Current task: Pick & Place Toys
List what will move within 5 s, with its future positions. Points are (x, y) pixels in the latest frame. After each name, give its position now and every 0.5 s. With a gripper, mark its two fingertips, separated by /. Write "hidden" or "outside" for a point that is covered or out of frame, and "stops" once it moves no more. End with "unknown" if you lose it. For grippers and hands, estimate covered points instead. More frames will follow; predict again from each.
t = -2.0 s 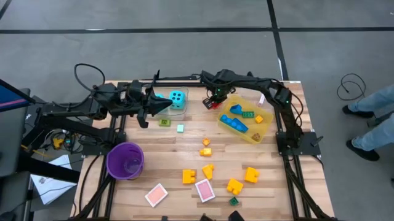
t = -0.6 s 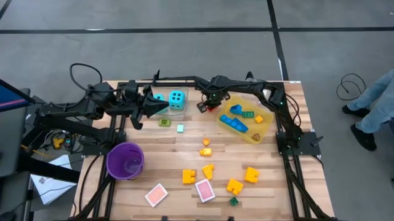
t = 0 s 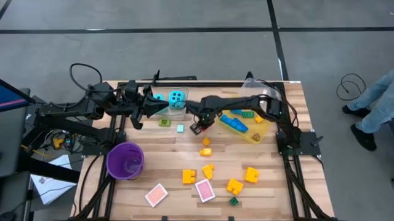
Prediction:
red toy brick: (202, 128) (199, 145) (197, 149) (195, 150) (197, 151) (199, 149) (202, 146) (202, 144) stops
robot's right gripper: (206, 130)/(206, 130) (203, 149)/(203, 149) (194, 149)/(194, 149) (197, 152)/(196, 144) (195, 153)/(189, 144) (194, 154)/(187, 146) (198, 154)/(192, 146) (191, 150)/(192, 140) (193, 140)/(201, 134) (198, 144)/(206, 137) (199, 145)/(206, 139)

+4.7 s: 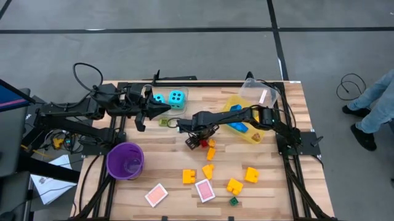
red toy brick: (203, 142) (203, 143) (200, 141) hidden hidden hidden (258, 123) (256, 125) stops
robot's left gripper: (171, 107)/(171, 107) (171, 106)/(171, 106) (171, 105)/(171, 105) (170, 100)/(170, 100) (170, 99)/(170, 99) (171, 97)/(171, 97) (181, 99)/(181, 99) (180, 98)/(180, 98) (180, 99)/(180, 99) (180, 95)/(179, 99) (178, 90)/(177, 97)
robot's right gripper: (198, 144)/(206, 138) (201, 145)/(206, 141) (194, 144)/(197, 141) (208, 126)/(212, 122) (238, 124)/(243, 121) (257, 120)/(262, 119) (256, 119)/(261, 118) (253, 119)/(261, 117) (248, 108)/(254, 107) (253, 104)/(259, 104) (251, 113)/(255, 112)

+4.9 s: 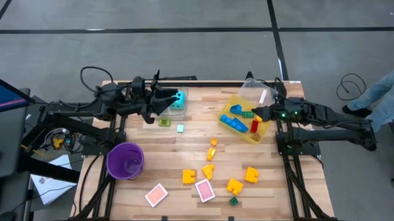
robot's left gripper: (178, 91)/(177, 98) (175, 86)/(173, 96) (170, 89)/(162, 105) (161, 81)/(153, 101) (160, 79)/(151, 98) (160, 79)/(152, 98) (160, 79)/(152, 98) (160, 79)/(150, 97) (157, 77)/(147, 95) stops
robot's right gripper: (251, 110)/(256, 109) (249, 130)/(254, 131) (247, 158)/(255, 161) (243, 164)/(253, 167) (238, 178)/(248, 179) (248, 181)/(260, 183) (248, 176)/(262, 179) (243, 176)/(257, 179) (242, 172)/(256, 175) (241, 171)/(252, 173) (241, 160)/(252, 160)

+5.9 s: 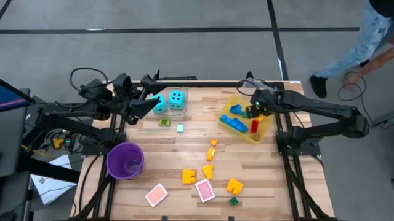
robot's left gripper: (167, 85)/(160, 99) (168, 85)/(161, 99) (168, 83)/(162, 97) (168, 83)/(162, 97) (168, 83)/(162, 97) (170, 84)/(166, 97) (182, 123)/(178, 136) (171, 181)/(172, 196) (155, 190)/(167, 203) (156, 185)/(167, 199) (155, 184)/(164, 198)
robot's right gripper: (253, 111)/(263, 108) (254, 120)/(263, 116) (253, 121)/(262, 116) (251, 122)/(263, 117) (247, 118)/(259, 115) (245, 114)/(252, 112) (243, 117)/(249, 114) (242, 118)/(246, 115) (242, 122)/(246, 119) (243, 127)/(245, 122) (243, 128)/(245, 123)

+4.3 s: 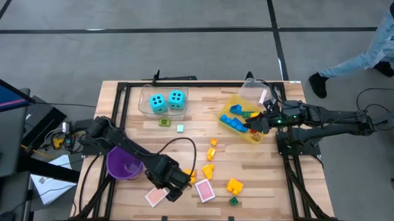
red-backed playing card: (156, 195) (156, 195) (156, 195) (156, 195) (158, 193) (162, 190) (178, 165) (198, 131) (201, 128) (203, 125) (206, 124)
robot's left gripper: (156, 186)/(168, 198) (155, 185)/(164, 199) (155, 184)/(164, 198) (156, 184)/(164, 198) (156, 187)/(163, 198) (159, 185)/(166, 196) (176, 153)/(186, 158) (192, 121)/(203, 121) (194, 114)/(205, 115) (194, 114)/(205, 116) (201, 115)/(210, 120)
robot's right gripper: (243, 126)/(245, 121) (243, 127)/(245, 122) (243, 128)/(245, 123) (243, 128)/(245, 123) (243, 129)/(245, 123) (243, 129)/(245, 123) (243, 128)/(244, 122) (228, 129)/(230, 122) (207, 123)/(214, 116) (205, 125)/(211, 117) (206, 128)/(211, 120)

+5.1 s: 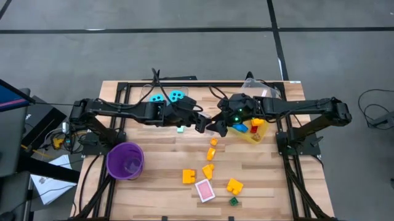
red-backed playing card: (206, 123) (207, 121) (208, 119) (209, 117) hidden hidden (261, 90) (260, 93) (258, 96) stops
robot's left gripper: (202, 114)/(211, 119) (204, 114)/(213, 118) (202, 116)/(212, 119) (193, 104)/(204, 108) (174, 95)/(183, 99) stops
robot's right gripper: (206, 128)/(211, 120) (207, 126)/(211, 120) (207, 123)/(209, 121) (211, 121)/(213, 119) (230, 103)/(232, 103) (252, 89)/(254, 89) (255, 90)/(258, 91) (254, 93)/(256, 94) (255, 94)/(257, 95) (253, 97)/(256, 98) (251, 96)/(256, 98)

